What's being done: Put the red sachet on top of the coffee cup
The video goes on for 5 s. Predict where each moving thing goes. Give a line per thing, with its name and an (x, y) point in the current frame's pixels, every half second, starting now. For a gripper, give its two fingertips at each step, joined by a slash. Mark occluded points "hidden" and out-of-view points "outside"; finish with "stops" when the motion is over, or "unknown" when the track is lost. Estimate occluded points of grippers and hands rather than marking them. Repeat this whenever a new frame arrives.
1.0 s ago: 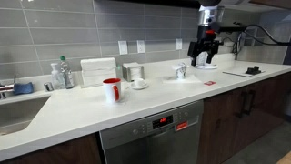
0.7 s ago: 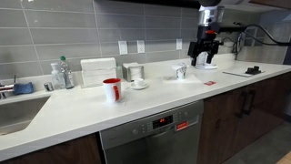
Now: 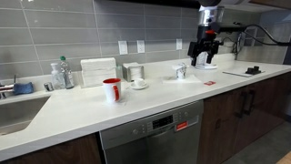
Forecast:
gripper: (208, 64)/(194, 66) (208, 63)/(194, 66) (215, 63)/(200, 65) (223, 69)/(207, 70) (227, 74)/(211, 74) (227, 74)/(210, 74) (221, 78)/(207, 76) (219, 82)/(207, 80) (218, 84)/(206, 82) (213, 83)/(208, 82) (210, 82)/(210, 82)

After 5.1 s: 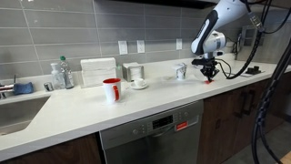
red sachet: (209, 82) (207, 69) (195, 56) (190, 56) (185, 57) (181, 58) (179, 61) (178, 63) stops
gripper: (211, 82)/(210, 82) (209, 69)/(209, 69) (197, 56)/(197, 56) (196, 56)/(196, 56) (186, 56)/(186, 55) (182, 59)/(182, 59) (180, 62)/(180, 62) (180, 63)/(180, 63) (184, 62)/(177, 61) (187, 57)/(176, 57) (190, 50)/(178, 49)

